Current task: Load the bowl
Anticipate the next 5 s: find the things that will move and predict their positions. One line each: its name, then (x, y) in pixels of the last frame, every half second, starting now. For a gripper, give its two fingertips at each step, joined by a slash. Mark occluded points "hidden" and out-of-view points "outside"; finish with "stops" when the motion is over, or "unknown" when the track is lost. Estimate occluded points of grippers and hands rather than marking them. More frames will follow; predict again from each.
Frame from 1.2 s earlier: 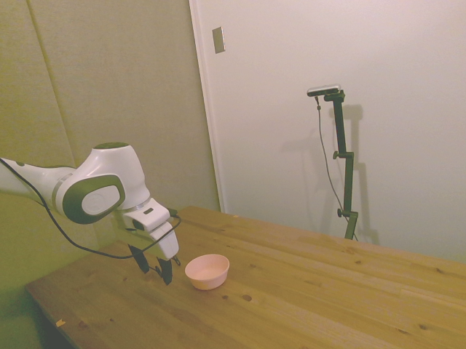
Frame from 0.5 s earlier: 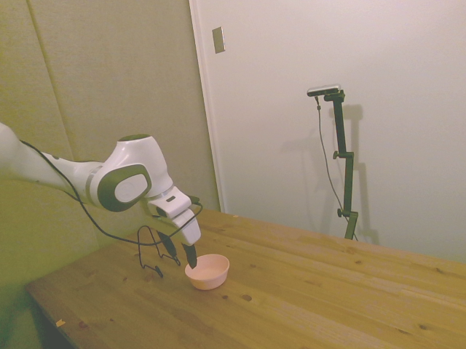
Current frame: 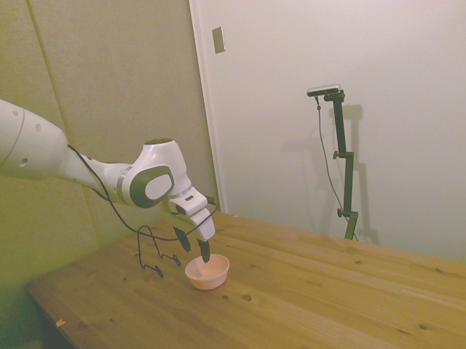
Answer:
pink bowl: (208, 272) (208, 272) (208, 272) (208, 272) (209, 273) (197, 260) (177, 242) (168, 239) (160, 239) (156, 241) (153, 244)
gripper: (206, 258)/(190, 248) (205, 265)/(190, 255) (209, 270)/(194, 260) (206, 270)/(195, 262) (203, 270)/(198, 266) (200, 259)/(200, 259) (169, 233)/(169, 233) (157, 227)/(157, 227) (148, 224)/(148, 224) (145, 227)/(145, 227) (143, 230)/(143, 230)

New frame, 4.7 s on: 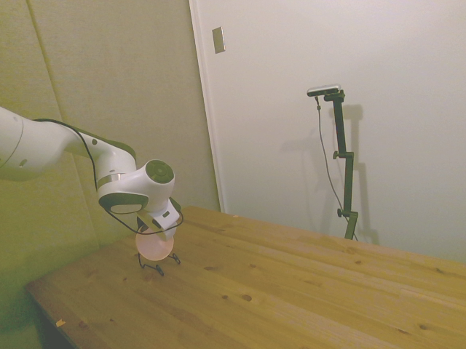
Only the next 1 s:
gripper: (143, 229)/(143, 229) (144, 231)/(144, 231) (149, 238)/(143, 232)

